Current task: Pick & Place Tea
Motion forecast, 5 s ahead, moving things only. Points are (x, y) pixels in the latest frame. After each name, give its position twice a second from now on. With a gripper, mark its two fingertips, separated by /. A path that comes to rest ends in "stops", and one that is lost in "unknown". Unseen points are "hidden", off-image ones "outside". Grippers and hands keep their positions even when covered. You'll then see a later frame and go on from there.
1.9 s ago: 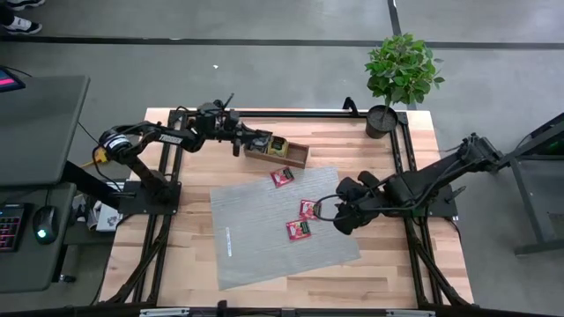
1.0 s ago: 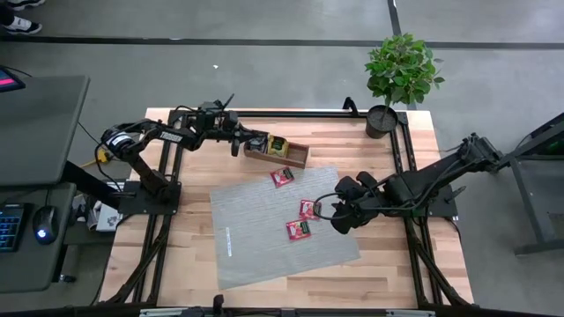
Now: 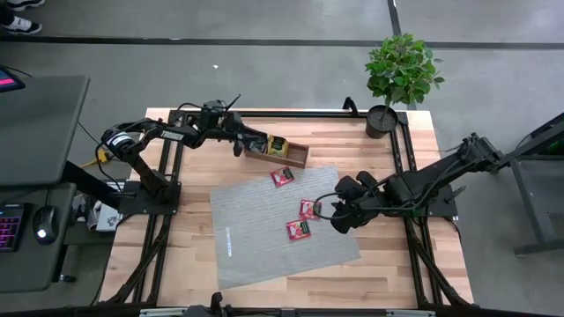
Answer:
pink tea packet: (282, 177) (282, 177) (282, 177) (282, 177) (282, 177) (282, 177) (282, 177) (284, 197) (283, 203) stops
pink tea packet: (310, 210) (310, 210) (310, 210) hidden hidden (310, 210) (310, 210) (310, 230) (309, 235) stops
pink tea packet: (298, 230) (298, 230) (298, 230) hidden (298, 230) (298, 230) (298, 230) (296, 250) (295, 256) stops
grey placemat: (282, 226) (282, 226) (282, 226) (282, 226) (282, 226) (282, 226) (282, 226) (280, 246) (280, 252) stops
robot's left gripper: (257, 132)/(258, 136) (261, 121)/(263, 129) (259, 131)/(259, 140) (261, 170)/(261, 180) (270, 182)/(270, 182) (281, 179)/(281, 179) (283, 180)/(283, 180) (280, 205)/(280, 205) (279, 208)/(279, 208) stops
robot's right gripper: (332, 204)/(337, 196) (328, 202)/(334, 195) (308, 211)/(308, 211) (295, 205)/(295, 205) (297, 204)/(297, 204) (298, 188)/(299, 188) (303, 180)/(303, 180) (303, 190)/(305, 189) (299, 200)/(306, 198) (294, 207)/(302, 203) (294, 206)/(302, 202)

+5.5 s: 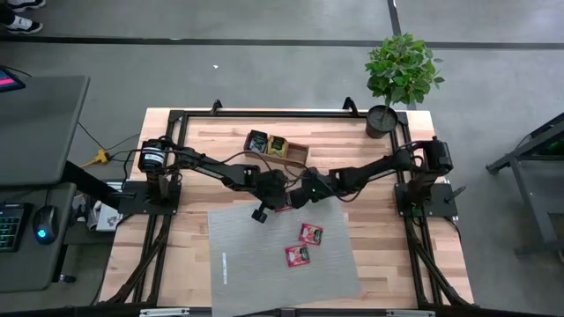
robot's right gripper: (294, 196)/(302, 194) (291, 192)/(299, 189) (288, 195)/(295, 192) (286, 198)/(291, 195) (287, 198)/(291, 196) (288, 197)/(288, 197) (287, 192)/(287, 192) (288, 193)/(288, 193) (291, 195)/(291, 195) stops

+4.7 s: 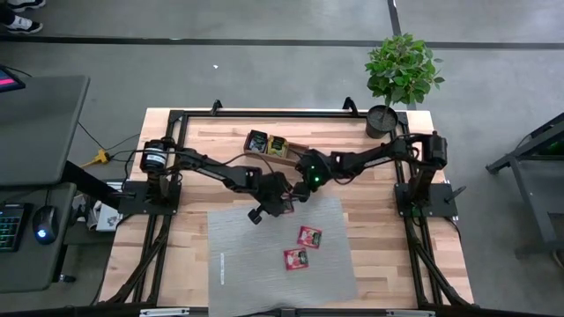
pink tea packet: (284, 205) (284, 205) (285, 206) (285, 206) (285, 205) (285, 205) (285, 205) (286, 202) (287, 198) (287, 194) (286, 191)
pink tea packet: (309, 237) (310, 237) (310, 237) (310, 238) (310, 236) (310, 235) (311, 235) (313, 233) (313, 230) stops
pink tea packet: (295, 258) (296, 258) (296, 259) (296, 259) (297, 258) (297, 258) (298, 257) (299, 254) (299, 251) (298, 248) (298, 247)
grey placemat: (280, 255) (281, 256) (281, 256) (281, 256) (282, 256) (283, 255) (283, 255) (284, 252) (285, 248) (284, 245) (284, 243)
robot's left gripper: (281, 212)/(281, 212) (280, 213)/(280, 213) (280, 215)/(280, 215) (282, 213)/(282, 213) (282, 213)/(282, 213) (282, 213)/(282, 213) (279, 205)/(277, 207) (280, 193)/(275, 197) (276, 194)/(272, 199) (267, 195)/(264, 201) (257, 204)/(255, 210)

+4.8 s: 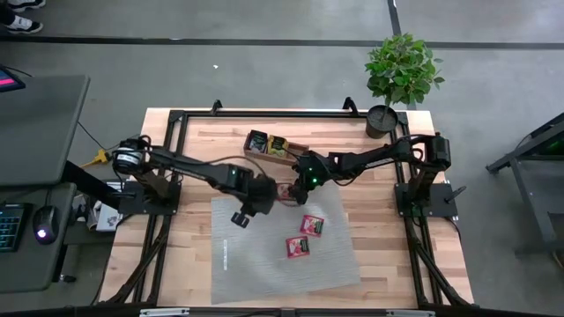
pink tea packet: (286, 192) (286, 189) (286, 187) (288, 184) (290, 182) (293, 179) (299, 156) (303, 137) hidden hidden hidden
pink tea packet: (312, 225) (315, 227) (318, 228) (320, 229) (321, 230) (322, 231) (323, 231) (325, 234) stops
pink tea packet: (297, 247) (300, 247) (303, 247) (305, 247) (307, 248) (308, 248) (308, 248) (312, 252) stops
grey placemat: (283, 243) (285, 242) (288, 241) (289, 241) (290, 241) (290, 242) (290, 242) (293, 247) stops
robot's left gripper: (263, 204)/(260, 210) (249, 206)/(247, 212) (243, 208)/(242, 214) (244, 209)/(242, 215) (243, 211)/(241, 216) (243, 211)/(241, 217) (244, 211)/(242, 217) (260, 205)/(258, 211) (254, 175)/(254, 181) (249, 168)/(249, 175) (248, 169)/(248, 176)
robot's right gripper: (289, 190)/(289, 190) (289, 191)/(289, 191) (289, 186)/(289, 186) (295, 180)/(295, 180) (294, 179)/(294, 179) (296, 179)/(296, 179) (304, 157)/(304, 157) (310, 132)/(310, 132) (308, 134)/(308, 134) (301, 141)/(301, 141) (304, 142)/(304, 142)

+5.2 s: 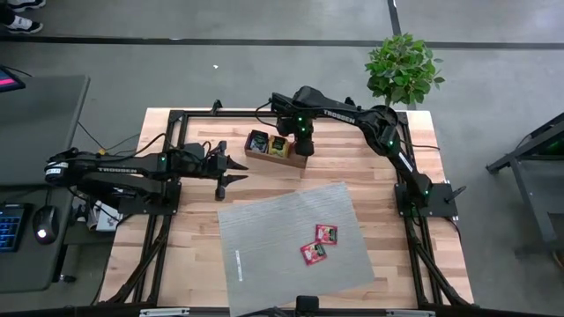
robot's left gripper: (248, 170)/(248, 176) (248, 170)/(248, 176) (248, 170)/(248, 176) (248, 170)/(248, 176) (248, 170)/(248, 176) (248, 171)/(248, 177) (247, 172)/(247, 179) (251, 176)/(251, 182) (266, 210)/(265, 216) (292, 235)/(290, 242) (311, 251)/(309, 257)
robot's right gripper: (305, 141)/(305, 141) (304, 143)/(304, 143) (308, 151)/(308, 151) (308, 148)/(308, 148) (305, 141)/(305, 141) (305, 145)/(305, 140) (308, 138)/(310, 131) (330, 139)/(333, 131) (330, 196)/(332, 190) (330, 227)/(332, 221) (326, 245)/(327, 238)

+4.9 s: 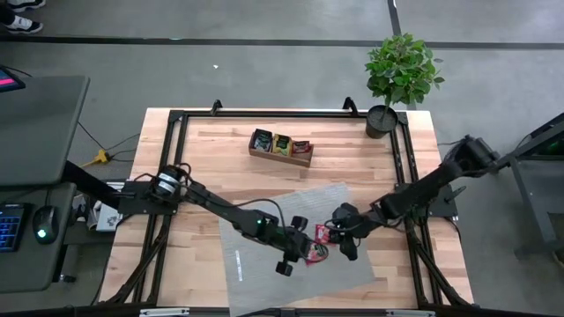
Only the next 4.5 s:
robot's right gripper: (328, 242)/(328, 235) (325, 251)/(325, 244) (322, 249)/(323, 243) (321, 250)/(322, 244) (317, 252)/(319, 247) (316, 245)/(320, 242) (319, 248)/(323, 246) (315, 249)/(319, 247) stops

